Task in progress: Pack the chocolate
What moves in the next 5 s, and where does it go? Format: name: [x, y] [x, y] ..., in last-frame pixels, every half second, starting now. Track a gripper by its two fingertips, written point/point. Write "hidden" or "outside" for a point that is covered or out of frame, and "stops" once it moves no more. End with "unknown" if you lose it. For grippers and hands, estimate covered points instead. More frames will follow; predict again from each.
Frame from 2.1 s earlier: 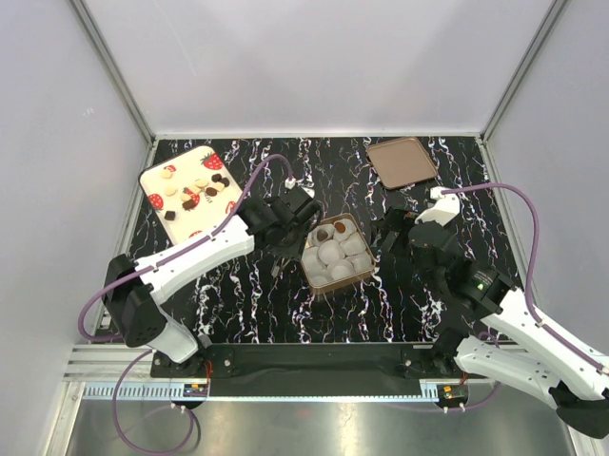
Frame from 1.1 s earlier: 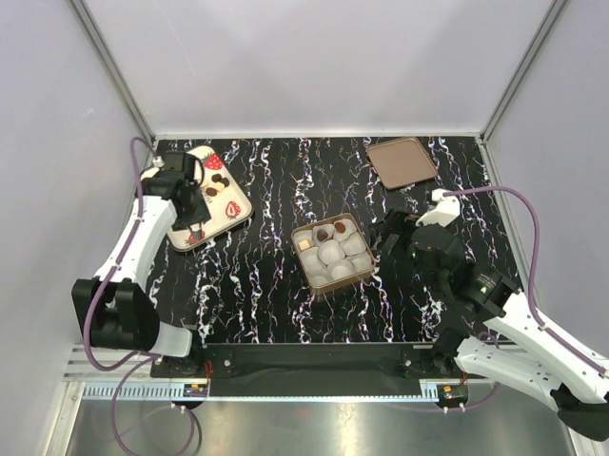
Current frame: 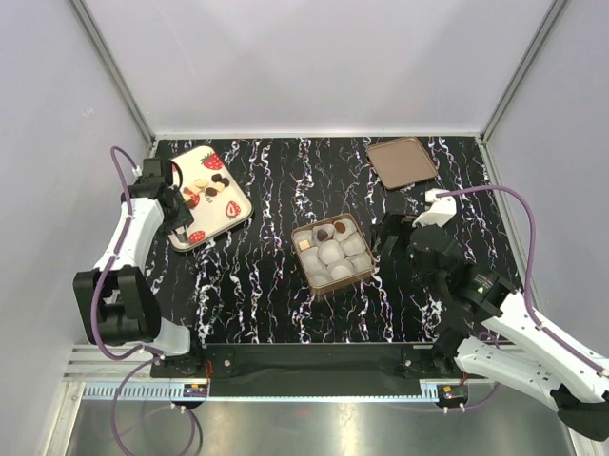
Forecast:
metal tongs: [174, 218] [175, 219] [175, 225] [182, 216] [236, 207] [312, 233] [332, 253] [332, 259] [331, 256] [272, 225] [202, 206]
dark square chocolate: hidden hidden hidden hidden hidden [359, 225] hidden hidden hidden [349, 251] [349, 251]
robot's left gripper: [172, 231]/[186, 225] [172, 233]/[185, 226] [173, 236]/[185, 230] [173, 229]/[183, 225] [226, 209]/[237, 208] [316, 238]/[326, 242] [324, 260]/[333, 265] [322, 265]/[333, 271] [321, 260]/[335, 267] [265, 213]/[282, 214] [183, 216]/[199, 210]
robot's right gripper: [373, 226]/[408, 229] [373, 224]/[409, 227] [375, 223]/[410, 227] [373, 224]/[409, 227] [378, 223]/[414, 227] [388, 217]/[425, 225] [391, 215]/[427, 223] [391, 215]/[427, 223] [390, 215]/[426, 223] [388, 216]/[424, 224] [381, 215]/[416, 222]

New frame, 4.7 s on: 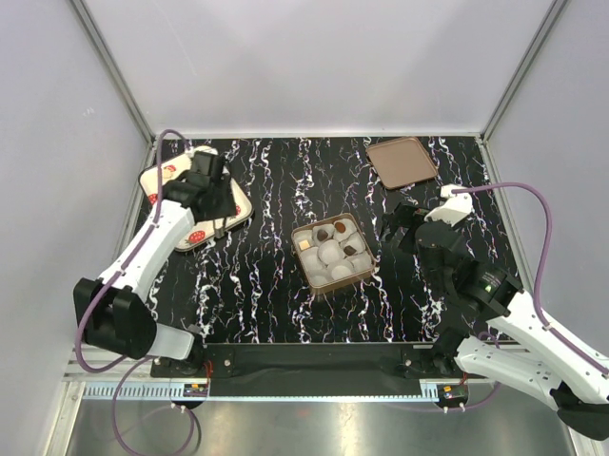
metal tongs: [221, 206] [185, 205] [188, 212] [188, 213] [195, 209] [253, 225] [306, 256] [316, 260] [318, 265] [319, 266] [289, 251]
brown rectangular chocolate: hidden hidden hidden hidden hidden [290, 209] [323, 232] [334, 236] [336, 244] hidden hidden
robot's left gripper: [214, 215]/[231, 211] [180, 220]/[195, 214] [185, 227]/[200, 220] [186, 227]/[198, 221] [185, 222]/[195, 218] [253, 225]/[263, 225] [301, 259]/[312, 261] [308, 263]/[319, 266] [310, 268]/[321, 271] [309, 268]/[322, 271] [305, 264]/[321, 269]

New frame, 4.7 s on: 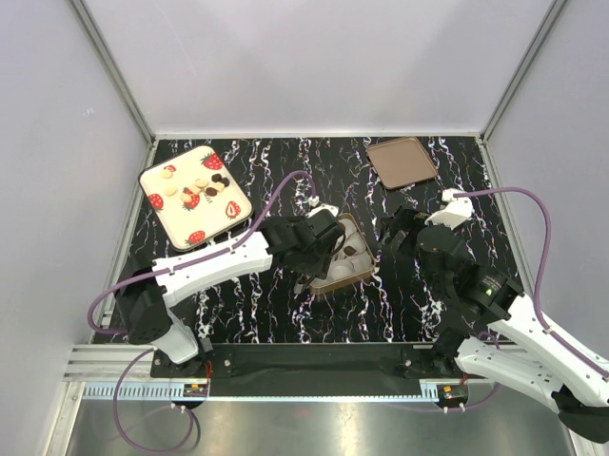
metal tongs: [320, 266] [261, 237] [202, 208] [189, 205] [190, 208] [190, 209] [212, 209] [250, 211] [283, 253] [291, 272] [291, 280]
white oval chocolate: [186, 197] hidden hidden hidden hidden hidden hidden [265, 185] [308, 226] [314, 243] [309, 251]
robot's left gripper: [308, 268]/[323, 272] [301, 233]/[318, 237] [198, 210]/[215, 204] [189, 219]/[202, 212] [188, 219]/[200, 213] [189, 217]/[199, 212] [190, 212]/[199, 209] [241, 214]/[250, 214] [280, 257]/[289, 259] [282, 273]/[291, 275] [286, 283]/[295, 285]

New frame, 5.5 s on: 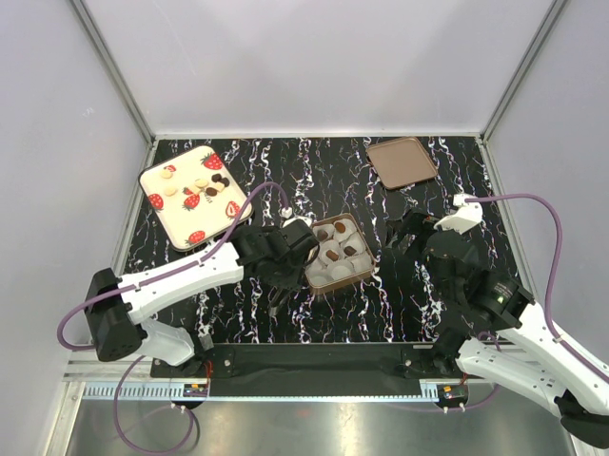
metal tongs: [294, 282] [288, 253] [266, 222] [206, 198] [200, 200] [198, 197] [212, 205] [255, 225] [299, 246] [325, 263] [330, 272]
white square chocolate: [194, 189] [194, 189] [194, 189] hidden hidden hidden hidden hidden [356, 233] [362, 243] [366, 255]
robot's left gripper: [286, 283]/[298, 286] [290, 277]/[303, 280] [258, 219]/[274, 219] [193, 207]/[208, 201] [199, 213]/[211, 209] [194, 208]/[205, 204] [194, 208]/[202, 205] [233, 191]/[242, 189] [304, 241]/[311, 245] [322, 264]/[328, 269] [326, 272]/[332, 278]
robot's right gripper: [389, 221]/[423, 230] [389, 221]/[423, 230] [389, 221]/[423, 230] [381, 224]/[414, 231] [376, 223]/[410, 229] [370, 223]/[404, 228] [372, 222]/[406, 228] [384, 224]/[418, 230] [394, 223]/[430, 231] stops

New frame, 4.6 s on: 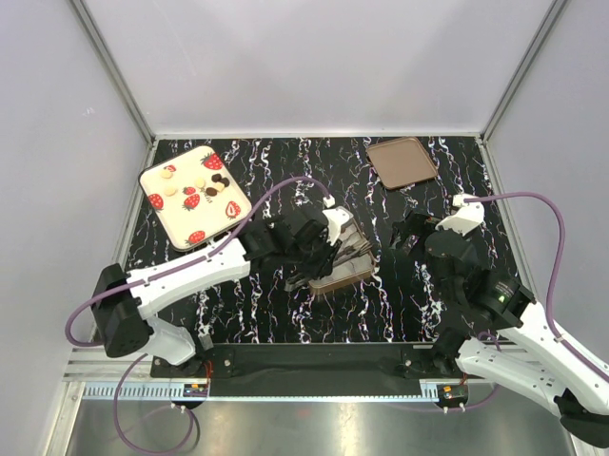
metal tongs: [328, 267] [330, 274] [330, 275] [289, 228] [236, 190] [203, 188] [200, 185] [215, 196] [258, 227] [302, 258] [314, 271]
white square chocolate: [365, 248] [366, 258] [365, 262] [362, 264] stops
white oval chocolate: [200, 182] [200, 182] [200, 182] hidden hidden hidden hidden hidden hidden [347, 248] [347, 253]
robot's left gripper: [325, 266]/[330, 271] [326, 274]/[332, 279] [324, 275]/[333, 283] [323, 242]/[334, 250] [214, 200]/[228, 197] [202, 201]/[214, 197] [195, 198]/[207, 193] [197, 198]/[206, 195] [228, 190]/[237, 188] [306, 258]/[313, 263] [310, 270]/[317, 276]

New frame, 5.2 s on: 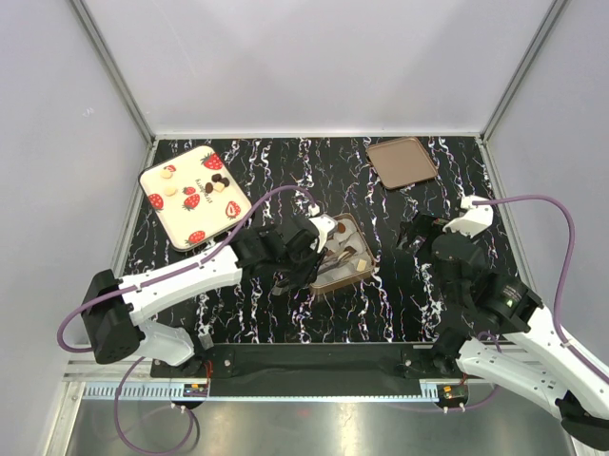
metal tongs: [313, 273] [311, 274] [309, 278] [310, 277] [283, 250] [208, 187] [201, 189] [205, 189] [209, 183] [244, 209] [295, 261]
white oval chocolate: [345, 256] [344, 256] [342, 263] [340, 268] stops
dark oval chocolate: [208, 187] [208, 187] [208, 187] [208, 187] [208, 187] hidden hidden hidden hidden hidden [327, 243]
robot's left gripper: [308, 273]/[315, 279] [306, 274]/[313, 279] [304, 278]/[311, 284] [302, 278]/[312, 286] [294, 240]/[309, 248] [199, 195]/[215, 193] [199, 204]/[211, 201] [201, 199]/[211, 197] [199, 200]/[207, 198] [270, 213]/[277, 214] [291, 263]/[298, 267]
robot's right gripper: [403, 223]/[439, 232] [402, 223]/[438, 232] [402, 223]/[438, 232] [402, 223]/[438, 232] [401, 221]/[437, 231] [395, 221]/[429, 230] [390, 219]/[425, 227] [389, 219]/[425, 227] [389, 218]/[424, 226] [392, 220]/[427, 229] [393, 223]/[428, 231]

